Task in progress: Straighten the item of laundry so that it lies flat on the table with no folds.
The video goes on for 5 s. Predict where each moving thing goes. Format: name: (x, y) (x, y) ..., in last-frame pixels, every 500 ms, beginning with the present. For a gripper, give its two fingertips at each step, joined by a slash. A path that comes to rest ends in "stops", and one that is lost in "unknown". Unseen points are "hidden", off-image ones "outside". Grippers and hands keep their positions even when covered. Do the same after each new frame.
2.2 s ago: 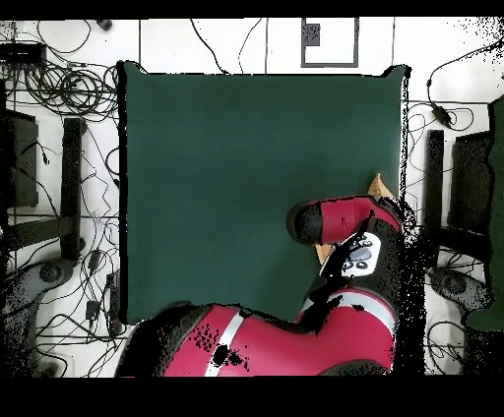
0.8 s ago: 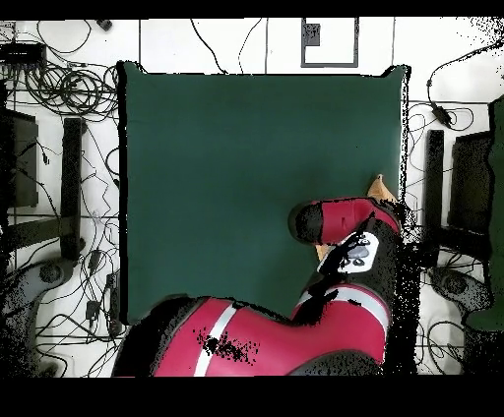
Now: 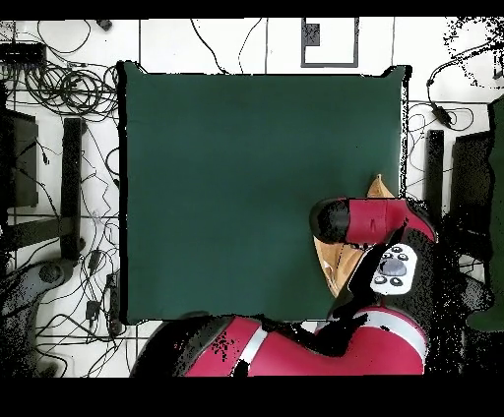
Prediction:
gripper: (375, 233)/(375, 233) (374, 230)/(374, 230) (373, 223)/(375, 239) (373, 223)/(374, 238) (374, 223)/(375, 239) (373, 223)/(374, 239) (366, 223)/(367, 239) (344, 226)/(346, 241) (336, 232)/(338, 247) (337, 232)/(339, 247) (341, 246)/(343, 260)

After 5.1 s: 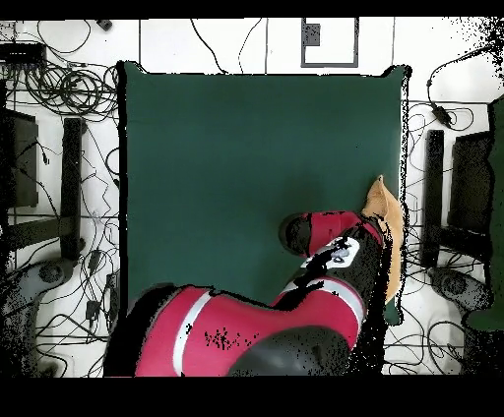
tan towel: (364, 245) (376, 255) stops
gripper: (343, 247)/(345, 261) (367, 250)/(367, 264) (373, 247)/(373, 262) (376, 244)/(376, 249) (382, 246)/(382, 246) (387, 244)/(387, 244) (390, 242)/(390, 242) (374, 244)/(374, 244) (358, 250)/(358, 250) (360, 265)/(360, 265) (360, 277)/(360, 277)

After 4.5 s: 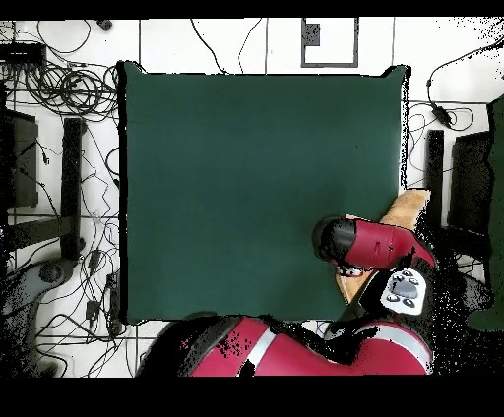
gripper: (360, 265)/(360, 265) (360, 277)/(360, 277) (360, 276)/(360, 276) (372, 275)/(372, 275) (373, 271)/(373, 271) (373, 271)/(373, 271) (392, 278)/(392, 278) (482, 328)/(482, 328) (502, 374)/(502, 374) (490, 348)/(490, 348) (458, 302)/(458, 302)

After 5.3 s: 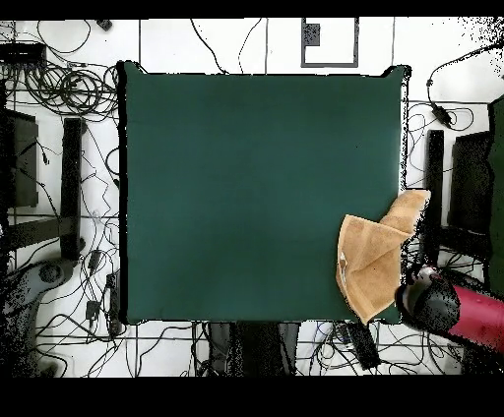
gripper: (426, 284)/(426, 284) (384, 269)/(384, 269) (361, 265)/(361, 265) (353, 260)/(353, 260) (355, 260)/(355, 260) (356, 260)/(356, 260) (356, 253)/(356, 266) (356, 249)/(355, 263) (354, 249)/(353, 257) (354, 248)/(354, 248) (356, 248)/(356, 248)

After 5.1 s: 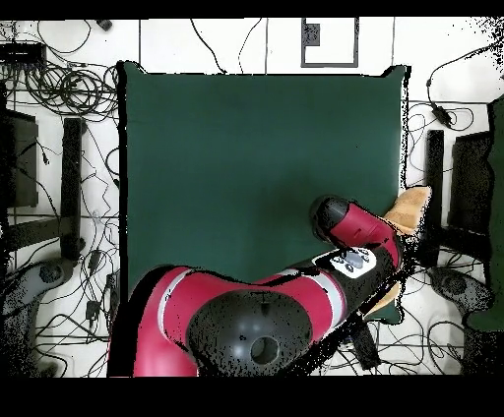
gripper: (356, 248)/(356, 248) (358, 244)/(356, 258) (358, 242)/(356, 256) (358, 244)/(358, 250) (358, 246)/(358, 246) (358, 245)/(358, 245) (360, 246)/(360, 246) (407, 282)/(407, 282) (461, 339)/(461, 339) (471, 319)/(471, 319) (468, 288)/(468, 288)

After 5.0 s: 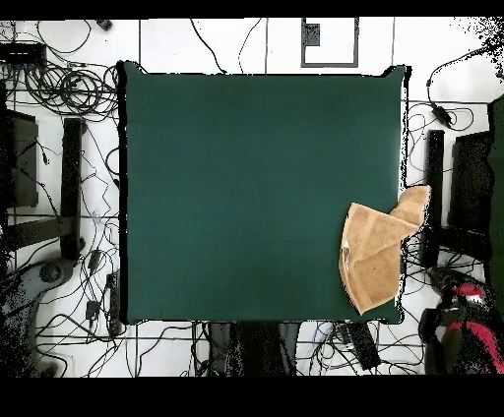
gripper: (468, 288)/(468, 288) (459, 268)/(459, 268) (463, 284)/(463, 284) (455, 326)/(455, 326) (432, 329)/(432, 329) (446, 323)/(446, 323) (419, 294)/(419, 294) (377, 277)/(377, 277) (380, 277)/(380, 277) stops

